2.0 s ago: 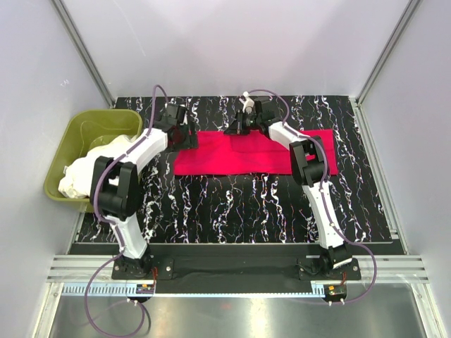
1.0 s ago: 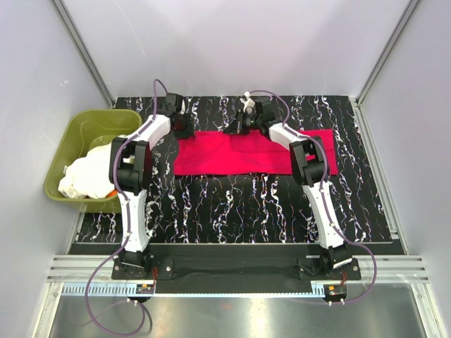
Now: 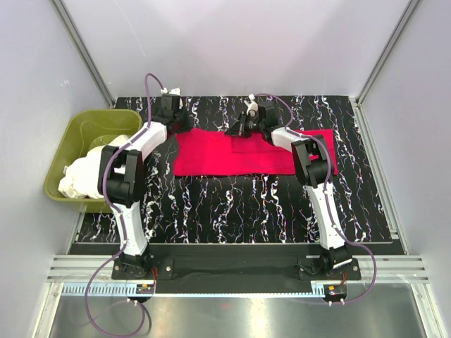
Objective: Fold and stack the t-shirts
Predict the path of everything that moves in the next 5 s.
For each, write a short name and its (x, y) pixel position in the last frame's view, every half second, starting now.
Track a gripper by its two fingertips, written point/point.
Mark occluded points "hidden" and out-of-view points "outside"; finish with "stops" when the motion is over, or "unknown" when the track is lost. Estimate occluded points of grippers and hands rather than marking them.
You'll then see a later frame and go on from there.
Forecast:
robot's left gripper: (190, 127)/(190, 127) (190, 127)/(190, 127) (188, 126)/(188, 126) (186, 129)/(186, 129) (179, 124)/(187, 122) (175, 130)/(186, 127) (186, 158)/(195, 154) (189, 164)/(196, 159) (188, 164)/(195, 159) (180, 174)/(190, 170) (181, 160)/(189, 157)
robot's right gripper: (226, 134)/(226, 134) (225, 133)/(225, 133) (225, 133)/(225, 133) (227, 135)/(227, 135) (227, 128)/(228, 128) (236, 127)/(243, 129) (266, 140)/(276, 142) (304, 159)/(308, 161) (318, 167)/(320, 168) (311, 155)/(317, 159) (314, 164)/(321, 168)

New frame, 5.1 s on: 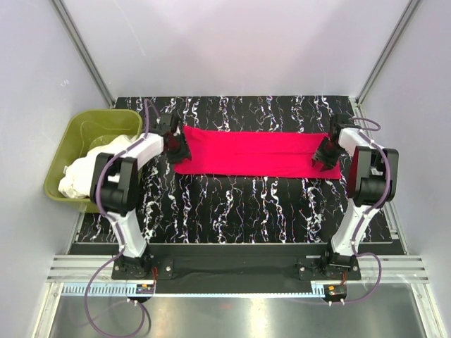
red t-shirt: (257, 154) (262, 161) (264, 165) stops
robot's left gripper: (182, 162)/(190, 159) (181, 176)/(189, 173) (179, 167)/(196, 163) (187, 138)/(201, 135) (194, 144)/(203, 141) (205, 143)/(206, 142) (202, 139)/(203, 139) (199, 140)/(204, 138) (198, 142)/(204, 140) (194, 141)/(199, 139) (200, 138)/(202, 137)
robot's right gripper: (314, 166)/(321, 170) (321, 172)/(329, 177) (306, 152)/(317, 158) (255, 125)/(264, 130) (255, 126)/(263, 131) (255, 127)/(263, 132) (251, 130)/(259, 135) (235, 145)/(240, 148) (236, 147)/(241, 150) stops

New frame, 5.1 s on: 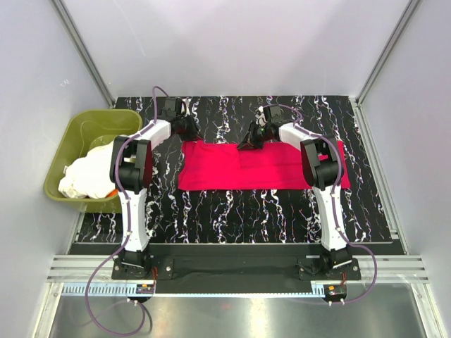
robot's left gripper: (201, 138)/(202, 138) (201, 138)/(201, 138) (198, 138)/(198, 138) (196, 139)/(196, 139) (197, 146)/(197, 146) (196, 166)/(196, 166) (190, 174)/(200, 172) (203, 174)/(214, 170) (210, 167)/(221, 164) (219, 167)/(227, 165) (232, 175)/(237, 174)
robot's right gripper: (238, 149)/(238, 149) (239, 144)/(239, 144) (240, 144)/(240, 144) (240, 145)/(240, 145) (244, 157)/(244, 157) (245, 156)/(245, 156) (237, 152)/(237, 152) (223, 148)/(228, 150) (232, 154)/(237, 156) (236, 154)/(241, 156) (244, 155)/(248, 156)

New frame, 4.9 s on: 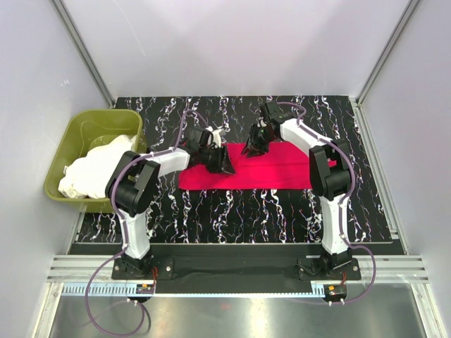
robot's left gripper: (229, 173)/(235, 172) (209, 165)/(218, 165) (192, 178)/(199, 174) (196, 194)/(204, 188) (205, 193)/(210, 187) (208, 191)/(210, 189) (207, 189)/(207, 189) (206, 166)/(206, 166) (198, 158)/(198, 158) (195, 167)/(195, 167) (193, 178)/(193, 178)
robot's right gripper: (243, 155)/(247, 157) (240, 154)/(248, 159) (231, 149)/(239, 155) (233, 154)/(240, 159) (233, 156)/(240, 161) (234, 156)/(239, 160) (234, 157)/(237, 160) (234, 160)/(234, 160) (234, 159)/(234, 159) (239, 170)/(239, 170) (239, 173)/(239, 173)

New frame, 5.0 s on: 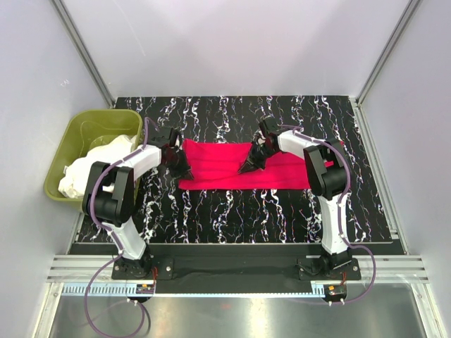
red t-shirt: (264, 165) (264, 165) (264, 165) (264, 165) (271, 164) (271, 164) (268, 160) (259, 154) (256, 154) (252, 165) (241, 180)
robot's left gripper: (193, 178)/(193, 178) (184, 184)/(192, 180) (195, 165)/(198, 163) (195, 171)/(198, 169) (182, 168)/(197, 160) (190, 190)/(201, 177) (183, 163)/(183, 163) (170, 127)/(187, 122) (178, 139)/(198, 131) (170, 172)/(192, 165) (174, 161)/(195, 156)
robot's right gripper: (239, 173)/(239, 173) (238, 178)/(240, 179) (233, 159)/(233, 159) (240, 169)/(240, 169) (256, 147)/(267, 151) (266, 147)/(283, 149) (271, 149)/(288, 150) (270, 155)/(287, 154) (274, 161)/(290, 158) (270, 178)/(287, 178) (215, 202)/(233, 207)

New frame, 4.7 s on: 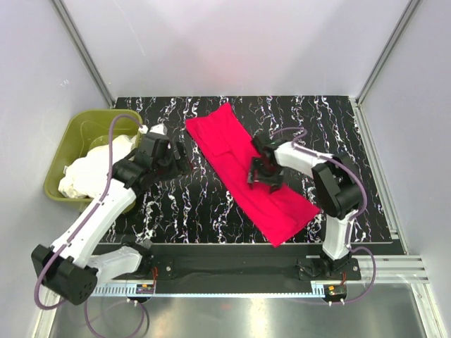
red t-shirt: (249, 175) (235, 184) (230, 187) (227, 175) (225, 165) (225, 165) (225, 165) (225, 165) (225, 165) (222, 169) (220, 169)
robot's left gripper: (169, 173)/(191, 167) (187, 150)/(204, 146) (214, 147)/(229, 146) (214, 127)/(226, 124) (213, 123)/(230, 119) (201, 197)/(215, 193) (206, 225)/(220, 217) (219, 229)/(224, 225) (219, 229)/(219, 229) (211, 234)/(211, 233) (203, 234)/(203, 234)
robot's right gripper: (251, 189)/(269, 193) (224, 190)/(243, 196) (259, 176)/(279, 183) (268, 170)/(287, 178) (261, 182)/(279, 188) (262, 201)/(271, 204) (265, 212)/(276, 217) (267, 208)/(281, 213) (265, 213)/(274, 217) (265, 226)/(265, 226) (258, 216)/(258, 216)

